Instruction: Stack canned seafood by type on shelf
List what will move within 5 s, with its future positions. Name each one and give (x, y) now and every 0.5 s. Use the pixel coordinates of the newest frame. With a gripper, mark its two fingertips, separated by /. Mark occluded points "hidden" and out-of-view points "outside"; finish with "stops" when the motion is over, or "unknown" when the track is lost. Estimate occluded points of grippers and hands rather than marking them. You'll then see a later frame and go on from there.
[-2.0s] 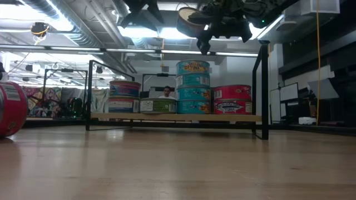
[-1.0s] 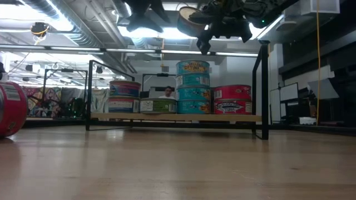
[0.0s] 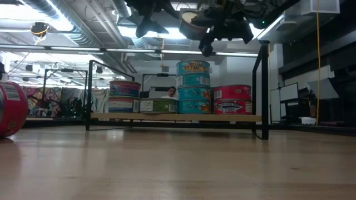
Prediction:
blue and pink seafood can: (194, 26) (195, 24) (197, 19) (196, 18) (195, 18) (193, 18) (190, 17) (186, 16) (183, 14) (180, 15) (174, 22)
robot's left gripper: (170, 35)/(178, 19) (177, 27)/(183, 9) (183, 22)/(187, 3) (182, 16)/outside (182, 18)/outside (185, 26)/(191, 8) (185, 23)/(189, 11) (178, 19)/(182, 6) (174, 18)/(178, 5) (174, 19)/(178, 5) (168, 27)/(172, 14)
robot's right gripper: (192, 15)/(187, 27) (193, 13)/(188, 26) (195, 6)/(189, 19) (194, 8)/(188, 20) (192, 10)/(186, 22) (188, 6)/(183, 18) (188, 6)/(182, 20) (186, 5)/(181, 19) (181, 7)/(178, 20) (176, 1)/(173, 18) (180, 1)/(175, 23)

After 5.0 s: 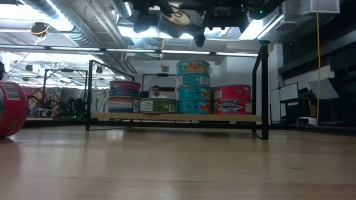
blue and pink seafood can: (174, 22) (150, 35) (136, 36) (123, 34) (112, 17) (119, 18) (127, 23) (131, 39) (116, 34) (94, 31) (95, 34)
robot's left gripper: (168, 27)/(172, 14) (149, 38)/(155, 26) (128, 45)/(134, 34) (119, 49)/(127, 36) (107, 21)/(115, 5) (103, 9)/outside (121, 25)/(135, 17) (124, 40)/(138, 35) (114, 36)/(127, 31) (86, 26)/(98, 21) (92, 36)/(101, 25)
robot's right gripper: (180, 1)/(175, 23) (185, 17)/(183, 34) (190, 18)/(187, 35) (191, 19)/(188, 37) (192, 23)/(189, 40) (192, 23)/(189, 40) (187, 14)/(179, 28) (178, 21)/(171, 27) (175, 27)/(170, 29) (176, 30)/(170, 31) (165, 28)/(162, 28)

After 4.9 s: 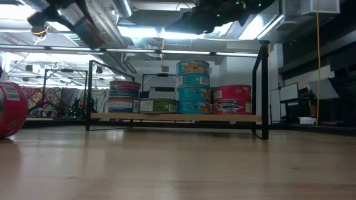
blue and pink seafood can: (90, 33) (117, 41) (123, 38) (125, 29) (126, 27) (127, 24) (127, 27) (123, 26) (124, 28) (126, 36) (127, 42)
robot's left gripper: (84, 35)/(95, 26) (112, 45)/(118, 32) (119, 44)/(123, 30) (122, 36)/(125, 21) (123, 33)/(125, 19) (125, 30)/(127, 15) (126, 34)/(129, 17) (117, 33)/(121, 16) (117, 34)/(121, 18) (120, 46)/(126, 29) (118, 51)/(126, 34)
robot's right gripper: (169, 26)/(165, 27) (148, 29)/(149, 21) (134, 37)/(136, 20) (132, 36)/(136, 19) (132, 34)/(137, 17) (131, 30)/(135, 16) (132, 34)/(135, 23) (132, 35)/(134, 24) (133, 38)/(135, 26) (134, 43)/(135, 31) (135, 48)/(135, 36)

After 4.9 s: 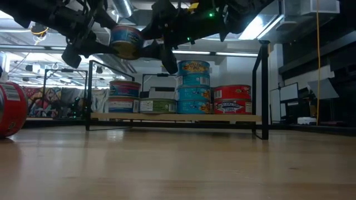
blue and pink seafood can: (127, 42) (127, 42) (128, 42) (128, 46) (128, 55) (127, 64) (127, 69) stops
robot's left gripper: (118, 53)/(126, 36) (112, 24)/(116, 7) (115, 31)/(119, 12) (118, 21)/(120, 2) (118, 15)/outside (119, 19)/outside stops
robot's right gripper: (135, 48)/(135, 36) (140, 52)/(140, 40) (136, 51)/(136, 39) (132, 45)/(133, 35) (129, 69)/(130, 58) (134, 75)/(134, 64) (134, 76)/(134, 65) (133, 77)/(134, 62) (129, 75)/(129, 60) (124, 65)/(124, 50) (128, 75)/(126, 60)

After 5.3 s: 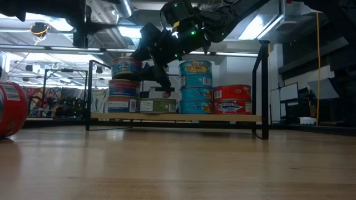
robot's left gripper: (120, 25)/(122, 4) (129, 48)/(133, 28) (129, 57)/(135, 39) (131, 50)/(137, 31) (128, 36)/(134, 18) (133, 53)/(137, 48) (134, 53)/(134, 53) (130, 60)/(131, 60) (130, 60)/(130, 60) (132, 58)/(132, 58) (131, 28)/(131, 27)
robot's right gripper: (128, 75)/(126, 60) (128, 75)/(126, 60) (128, 75)/(126, 60) (128, 74)/(125, 59) (128, 73)/(125, 59) (128, 73)/(125, 58) (128, 73)/(125, 58) (128, 73)/(126, 58) (126, 71)/(124, 58) (125, 70)/(125, 56) (133, 56)/(133, 43)

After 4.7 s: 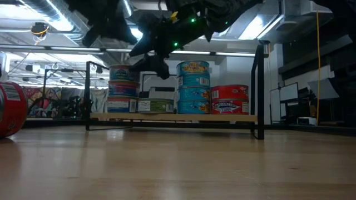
robot's left gripper: (136, 44)/(137, 44) (122, 8)/(122, 8) outside (55, 13)/outside (30, 62)/(6, 46) (24, 80)/outside (23, 81)/outside (27, 80)/outside (28, 80)/outside (29, 95)/outside (35, 101)/(7, 98)
robot's right gripper: (130, 65)/(130, 51) (133, 52)/(133, 39) (170, 40)/(167, 31) (186, 3)/(181, 7) outside/(190, 6) outside/(194, 10) stops

